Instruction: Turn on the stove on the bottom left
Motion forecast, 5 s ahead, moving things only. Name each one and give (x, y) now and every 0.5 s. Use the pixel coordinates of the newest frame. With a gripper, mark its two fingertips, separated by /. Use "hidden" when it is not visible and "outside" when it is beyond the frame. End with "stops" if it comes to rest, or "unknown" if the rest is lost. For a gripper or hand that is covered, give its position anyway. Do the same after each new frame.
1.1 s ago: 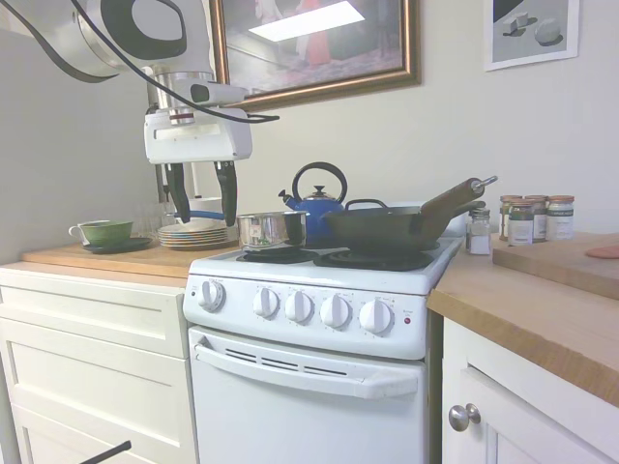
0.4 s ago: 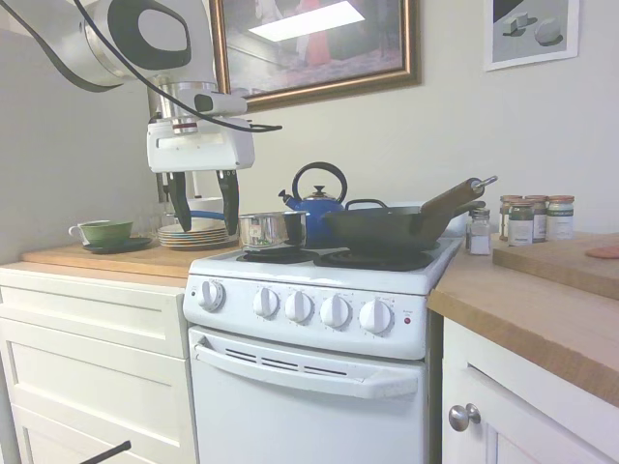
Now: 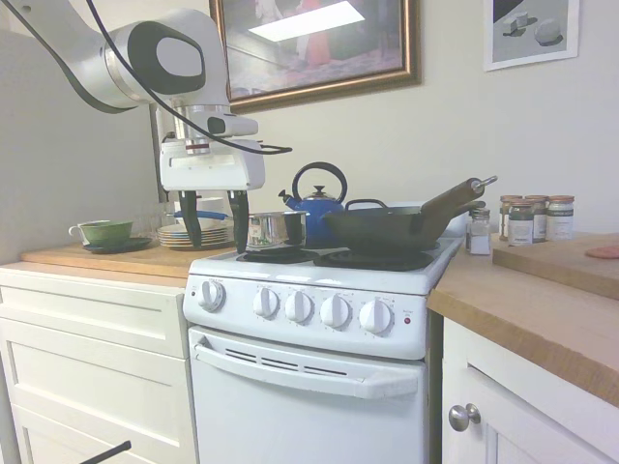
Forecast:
gripper: (238, 246)/(202, 242) (251, 258)/(215, 254) (254, 261)/(224, 257) (251, 262)/(236, 260) (250, 271)/(249, 271) (254, 278)/(254, 278) (255, 283)/(255, 283) (263, 283)/(263, 283) (265, 287)/(265, 287) (263, 289)/(263, 289) (255, 288)/(255, 288)

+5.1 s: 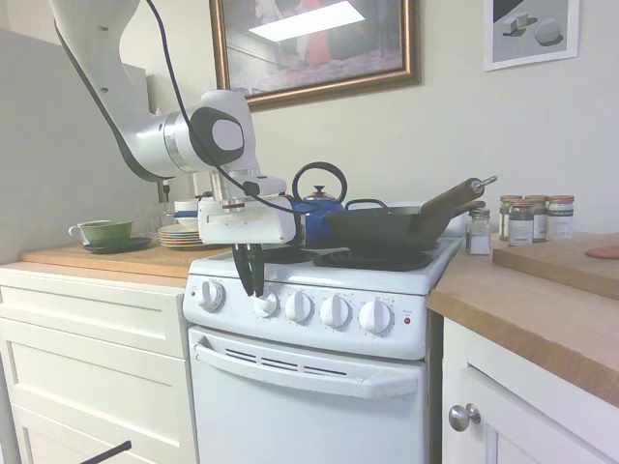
gripper: (254, 289)/(254, 289) (252, 293)/(252, 293) (251, 301)/(251, 301) (252, 300)/(252, 300) (255, 309)/(255, 309) (255, 309)/(255, 309) (245, 295)/(245, 295) (229, 281)/(229, 281) (222, 282)/(222, 282) (223, 287)/(217, 285) (233, 287)/(212, 283)

